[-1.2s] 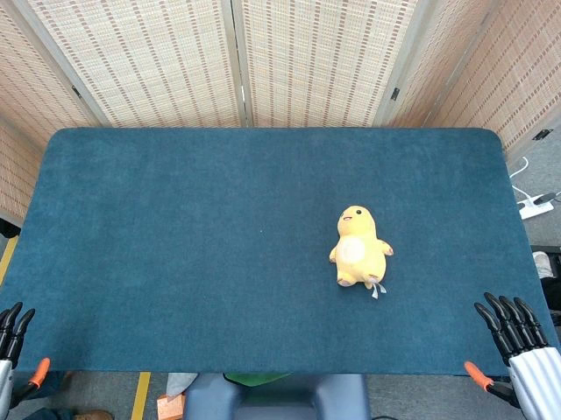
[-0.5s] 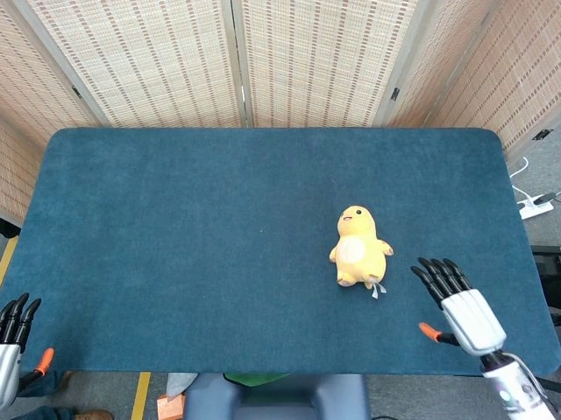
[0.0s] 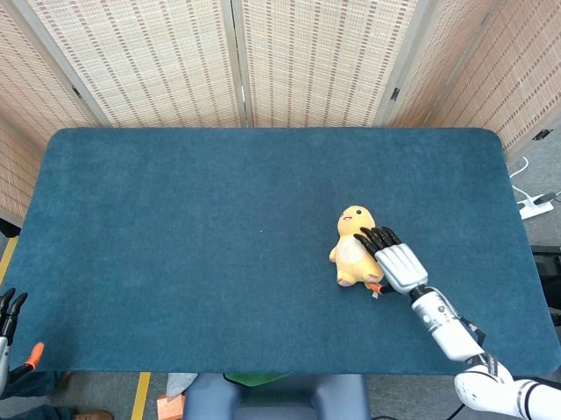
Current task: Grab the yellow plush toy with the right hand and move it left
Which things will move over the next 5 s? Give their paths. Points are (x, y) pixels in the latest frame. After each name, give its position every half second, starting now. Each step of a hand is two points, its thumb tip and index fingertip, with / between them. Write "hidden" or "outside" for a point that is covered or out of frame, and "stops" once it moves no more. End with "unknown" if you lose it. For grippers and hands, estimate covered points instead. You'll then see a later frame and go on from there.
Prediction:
yellow plush toy: (359, 249) (346, 254) (275, 273) (234, 289) (236, 290) (241, 290) (241, 290) (241, 290) (239, 288) (204, 286) (135, 282)
left robot hand: (40, 344)/(26, 294) (36, 342)/(20, 292) (33, 344)/(15, 293) (28, 346)/(8, 295) (37, 347)/(20, 297) (111, 353)/(110, 306) (197, 350)/(212, 305) (256, 334)/(279, 291) (249, 322)/(267, 286) (215, 320)/(228, 290) (149, 318)/(162, 292)
right robot hand: (368, 284)/(355, 235) (356, 282)/(339, 246) (287, 300)/(266, 269) (245, 317)/(220, 285) (271, 323)/(238, 279) (375, 324)/(364, 270) (452, 334)/(463, 274) (477, 341)/(497, 280) (485, 337)/(509, 277) (479, 340)/(498, 279) (467, 341)/(483, 282)

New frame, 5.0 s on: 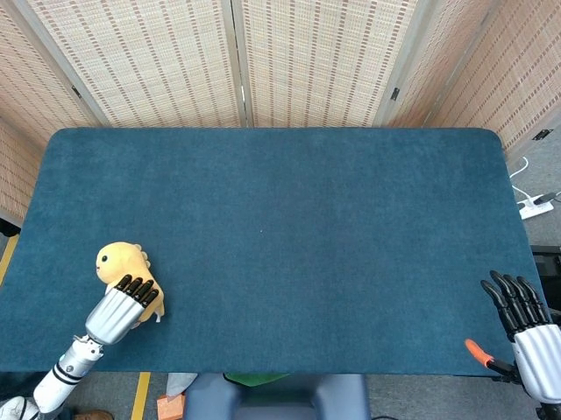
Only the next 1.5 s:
yellow plush toy: (131, 282) (139, 287) (150, 279) (150, 279)
left robot hand: (145, 318)/(158, 292) (153, 321)/(174, 283) (165, 315)/(179, 276) (139, 346)/(146, 299)
right robot hand: (466, 341)/(482, 282) (449, 346)/(457, 287) (450, 348)/(459, 291) (450, 354)/(458, 296)

